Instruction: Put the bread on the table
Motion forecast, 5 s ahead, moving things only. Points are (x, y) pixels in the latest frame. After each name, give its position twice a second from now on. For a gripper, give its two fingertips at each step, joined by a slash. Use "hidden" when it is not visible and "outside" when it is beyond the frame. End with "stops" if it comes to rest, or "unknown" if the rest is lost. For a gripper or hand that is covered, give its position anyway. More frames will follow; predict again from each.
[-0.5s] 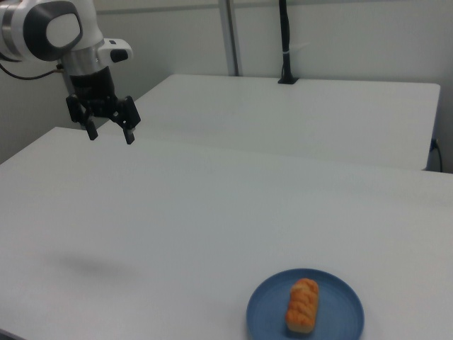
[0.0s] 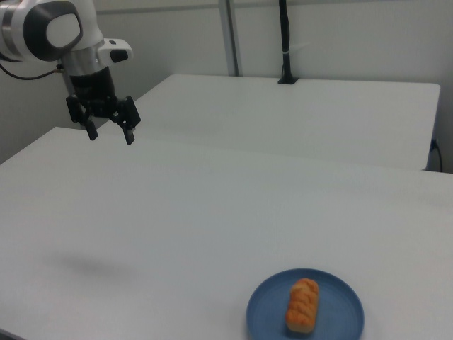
golden bread loaf: (302, 305) (302, 305) (302, 305) (302, 305) (302, 305) (302, 305) (302, 305) (302, 305) (303, 306) (303, 306) (261, 261)
gripper: (130, 142)/(96, 138) (130, 142)/(96, 139) (142, 151)/(103, 151) (182, 163)/(142, 160) (267, 202)/(225, 199) (303, 264)/(260, 258) (319, 293)/(276, 287) (323, 308)/(280, 302) (312, 314)/(290, 312) (308, 313)/(297, 312) (299, 278)/(287, 277)

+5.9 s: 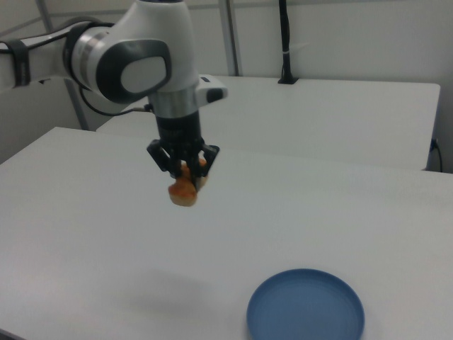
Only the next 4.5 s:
golden bread loaf: (188, 182) (140, 186) (117, 220) (110, 244) (121, 250) stops
gripper: (195, 189)/(182, 187) (147, 191)/(134, 188) (111, 227)/(97, 225) (117, 249)/(103, 247) (127, 254)/(112, 252) (134, 252)/(103, 249) (130, 243)/(98, 239) (121, 186)/(88, 181) (118, 149)/(87, 143) (133, 137)/(103, 131)

